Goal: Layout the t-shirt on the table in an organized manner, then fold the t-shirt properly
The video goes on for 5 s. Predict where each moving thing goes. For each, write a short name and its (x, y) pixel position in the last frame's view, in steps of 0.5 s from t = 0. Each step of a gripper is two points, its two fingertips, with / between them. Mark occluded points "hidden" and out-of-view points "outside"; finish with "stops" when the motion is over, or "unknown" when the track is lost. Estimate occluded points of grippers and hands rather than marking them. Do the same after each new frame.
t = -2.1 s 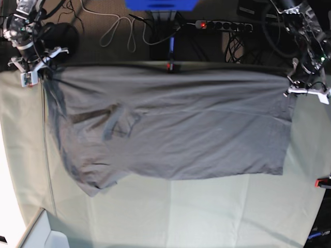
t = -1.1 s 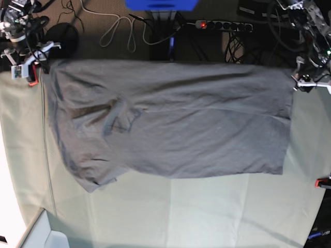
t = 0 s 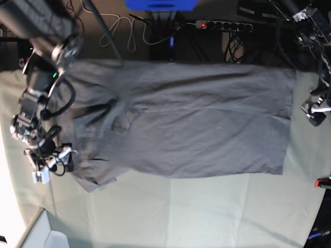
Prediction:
robot's left gripper: (329, 105)/(314, 122) (330, 106)/(314, 124) (330, 118)/(316, 136) (310, 130)/(296, 148) (297, 142)/(281, 158) (295, 142)/(276, 154) (283, 153)/(262, 160) (277, 153)/(267, 156) (276, 153)/(275, 153) (282, 157)/(282, 158) (283, 159)/(282, 160)
robot's right gripper: (72, 167)/(58, 167) (84, 163)/(71, 164) (74, 166)/(61, 166) (75, 158)/(62, 157) (71, 157)/(63, 157) (68, 157)/(67, 157) (68, 157)/(67, 157) (68, 157)/(67, 157) (69, 157)/(68, 157) (71, 158)/(70, 158) (61, 161)/(60, 161)

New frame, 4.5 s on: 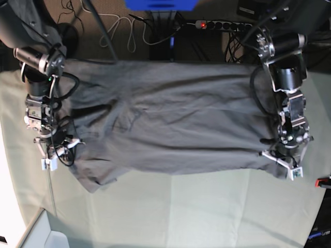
grey t-shirt: (166, 119) (165, 118) (163, 110) (162, 102) stops
robot's left gripper: (282, 157)/(282, 158) (283, 159)/(282, 160) (286, 150)/(285, 150) (283, 130)/(282, 130) (280, 119)/(279, 120) (297, 120)/(279, 127) (295, 132)/(279, 142) (285, 133)/(277, 138) (281, 136)/(281, 137) stops
robot's right gripper: (71, 158)/(70, 158) (61, 161)/(60, 161) (55, 140)/(54, 141) (52, 117)/(51, 117) (54, 109)/(53, 109) (57, 110)/(44, 111) (59, 118)/(46, 118) (58, 137)/(44, 138) (92, 153)/(77, 158) (99, 152)/(84, 156) (96, 152)/(89, 154)

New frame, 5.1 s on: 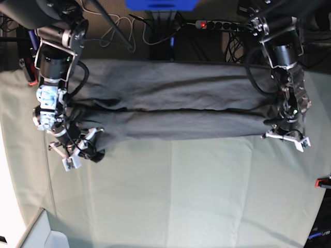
grey t-shirt: (163, 102) (163, 105) (166, 115) (166, 116) (167, 117) (167, 117) (167, 117) (167, 117) (167, 117) (168, 116) (169, 112)
robot's left gripper: (281, 136)/(281, 136) (287, 145)/(286, 145) (295, 166)/(294, 166) (292, 177)/(291, 177) (291, 170)/(290, 170) (291, 167)/(290, 167) (290, 167)/(290, 168) (290, 167)/(290, 168) (290, 167)/(290, 168) (291, 164)/(290, 165) (295, 157)/(294, 157)
robot's right gripper: (93, 154)/(92, 155) (80, 169)/(79, 170) (81, 200)/(80, 200) (68, 188)/(67, 188) (80, 169)/(79, 169) (94, 162)/(77, 166) (97, 159)/(80, 163) (94, 161)/(85, 163) (90, 161)/(89, 161) (77, 167)/(75, 167) (71, 151)/(69, 151)

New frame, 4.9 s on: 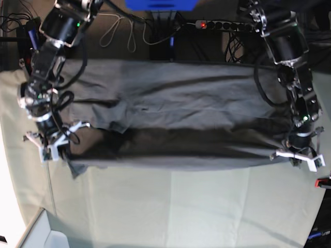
grey t-shirt: (169, 115) (168, 104) (166, 99) (164, 96) stops
robot's left gripper: (296, 162)/(295, 163) (295, 143)/(294, 143) (296, 127)/(296, 127) (300, 125)/(299, 125) (291, 118)/(291, 119) (289, 114)/(289, 114) (289, 114)/(288, 114) (293, 111)/(283, 116) (295, 107)/(283, 114) (297, 108)/(281, 117) (297, 115)/(281, 125)
robot's right gripper: (70, 158)/(69, 158) (72, 128)/(71, 128) (80, 100)/(79, 100) (93, 88)/(92, 88) (91, 76)/(90, 77) (81, 76)/(80, 76) (84, 72)/(83, 72) (83, 68)/(82, 69) (66, 66)/(55, 67) (61, 109)/(44, 110) (60, 115)/(45, 116)

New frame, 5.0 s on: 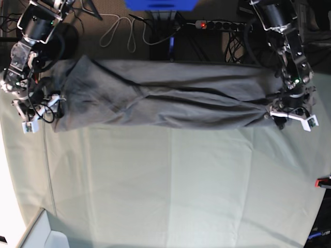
robot's left gripper: (297, 115)/(281, 125) (297, 120)/(281, 131) (298, 120)/(282, 130) (295, 99)/(279, 108) (297, 105)/(282, 116) (300, 107)/(286, 119) (292, 111)/(279, 122) (289, 114)/(282, 120) (288, 129)/(287, 130) (291, 135)/(289, 137) (299, 121)/(284, 134)
robot's right gripper: (60, 115)/(45, 116) (66, 119)/(61, 119) (56, 128)/(55, 128) (57, 126)/(56, 126) (60, 126)/(59, 126) stops

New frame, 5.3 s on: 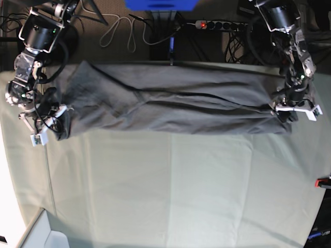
grey t-shirt: (168, 100) (169, 100) (168, 100) (163, 100) (145, 100) (139, 99) (137, 99) stops
robot's left gripper: (298, 106)/(283, 119) (295, 105)/(282, 116) (289, 109)/(287, 111) (269, 122)/(266, 123) (179, 124)/(176, 124) (151, 109)/(148, 108) (143, 112)/(141, 111) (136, 111)/(120, 101) (150, 116)/(139, 110) (160, 123)/(148, 116) (232, 140)/(220, 140)
robot's right gripper: (61, 127)/(60, 127) (65, 127)/(64, 127) (64, 127)/(63, 127) (64, 127)/(63, 127) (66, 127)/(65, 127) (66, 126)/(65, 126) (66, 126)/(65, 126) (66, 126)/(65, 126) (66, 126)/(65, 127) (68, 119)/(55, 122) (67, 112)/(51, 115)

